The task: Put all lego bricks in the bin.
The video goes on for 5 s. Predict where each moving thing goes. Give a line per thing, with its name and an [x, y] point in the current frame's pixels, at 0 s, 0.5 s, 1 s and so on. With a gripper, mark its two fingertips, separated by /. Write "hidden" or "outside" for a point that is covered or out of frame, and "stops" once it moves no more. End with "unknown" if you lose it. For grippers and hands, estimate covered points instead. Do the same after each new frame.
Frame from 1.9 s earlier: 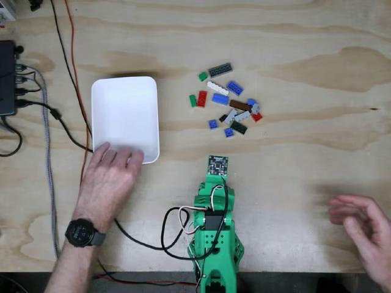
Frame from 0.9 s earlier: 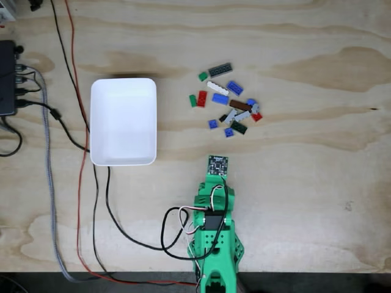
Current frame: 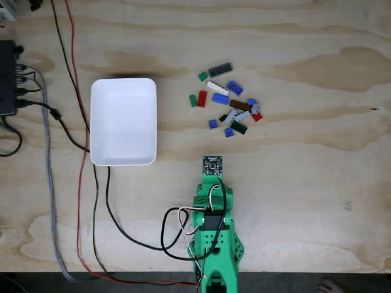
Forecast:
blue square brick: [229, 132] [229, 132] [229, 132] hidden hidden hidden [113, 136] stops
gripper: [217, 180]/[217, 180] [223, 164]/[218, 164] [235, 136]/[225, 134] [242, 131]/[238, 130] [206, 126]/[202, 125] [149, 125]/[144, 124] [191, 112]/[175, 105] [220, 132]/[207, 130] [218, 119]/[210, 118] [217, 125]/[213, 125] [166, 93]/[161, 93]

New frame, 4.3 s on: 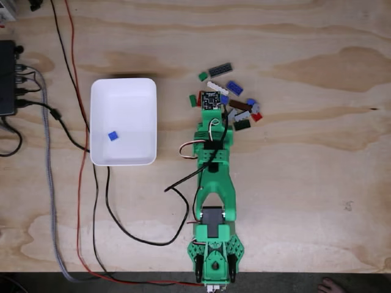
red rectangular brick: [202, 99] hidden hidden hidden hidden hidden hidden hidden hidden [143, 139] [143, 139]
narrow green brick: [193, 101] hidden hidden hidden hidden hidden hidden [155, 84] hidden [128, 147] [128, 147]
gripper: [218, 123]/[209, 122] [211, 116]/[208, 116] [131, 121]/[125, 121] [190, 99]/[175, 94] [212, 120]/[198, 119] [210, 100]/[198, 100] [208, 107]/[200, 107] [143, 105]/[134, 105] [149, 117]/[131, 115] [229, 150]/[214, 147] [251, 132]/[236, 126]

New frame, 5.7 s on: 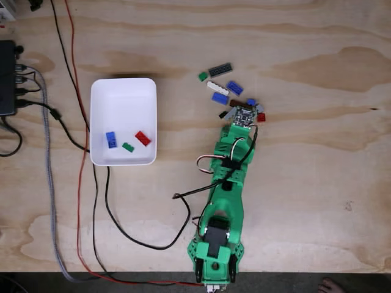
light gray rectangular brick: [231, 114] [231, 114] [231, 114] [231, 114] hidden hidden hidden hidden [137, 109] stops
small black brick: [223, 115] [223, 115] [223, 115] [223, 115] [223, 115] hidden hidden [214, 118] hidden hidden hidden
gripper: [242, 128]/[234, 125] [194, 106]/[184, 104] [145, 121]/[131, 118] [231, 140]/[219, 135] [233, 120]/[221, 115] [235, 110]/[232, 109] [209, 99]/[207, 99] [149, 120]/[146, 119] [184, 107]/[170, 100] [207, 123]/[194, 119] [221, 121]/[207, 120]

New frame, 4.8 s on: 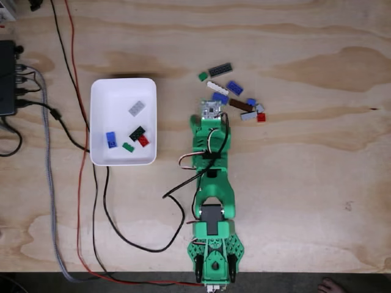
blue rectangular brick: [220, 98] [220, 98] [220, 98] [220, 98] [220, 98] [220, 98] [220, 98] [220, 98] [220, 98] [215, 97] [211, 96]
long brown brick: [241, 106] [241, 106] [241, 106] [241, 106] [241, 106] [241, 106] [241, 106] [241, 106] [239, 104] [236, 101] [233, 98]
small blue brick: [251, 102] [251, 102] [251, 102] [251, 102] [251, 102] [251, 102] [251, 102] [251, 102] [251, 101] [251, 97] [251, 94]
gripper: [216, 117]/[201, 116] [229, 116]/[216, 114] [229, 114]/[225, 113] [227, 117]/[225, 117] [179, 91]/[178, 90] [135, 125]/[122, 123] [219, 136]/[208, 133] [255, 131]/[243, 126] [251, 115]/[240, 108] [247, 115]/[245, 113] [137, 128]/[134, 127]

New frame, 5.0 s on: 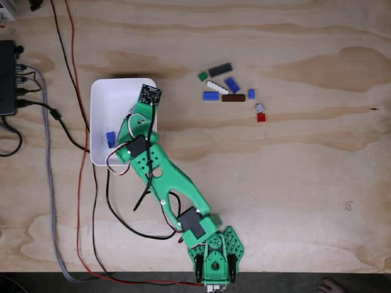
light gray rectangular brick: hidden [118, 133] [118, 133] [118, 133] [118, 133] hidden [126, 130] stops
blue rectangular brick: [211, 96] [211, 96] [208, 93] [205, 89] [201, 86] hidden [118, 150] stops
gripper: [137, 128]/[134, 127] [195, 108]/[186, 102] [217, 106]/[206, 101] [213, 94]/[204, 90] [211, 85]/[208, 84] [117, 129]/[113, 128] [197, 95]/[184, 86] [230, 114]/[217, 109] [242, 104]/[231, 96] [255, 102]/[245, 92] [256, 104]/[249, 94]

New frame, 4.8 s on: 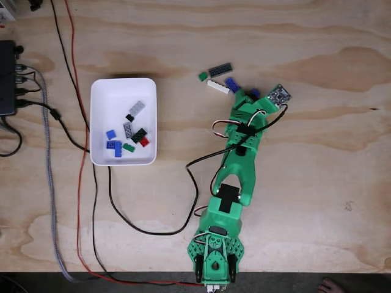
long brown brick: hidden hidden hidden hidden hidden [175, 103] [143, 124] [119, 140] stops
gripper: [257, 103]/[248, 92] [263, 101]/[256, 90] [248, 108]/[248, 108] [242, 125]/[229, 116] [241, 129]/[235, 125] [208, 98]/[206, 97] [123, 131]/[113, 130] [230, 116]/[222, 113] [231, 96]/[222, 88] [220, 96]/[215, 85] [227, 92]/[224, 83]

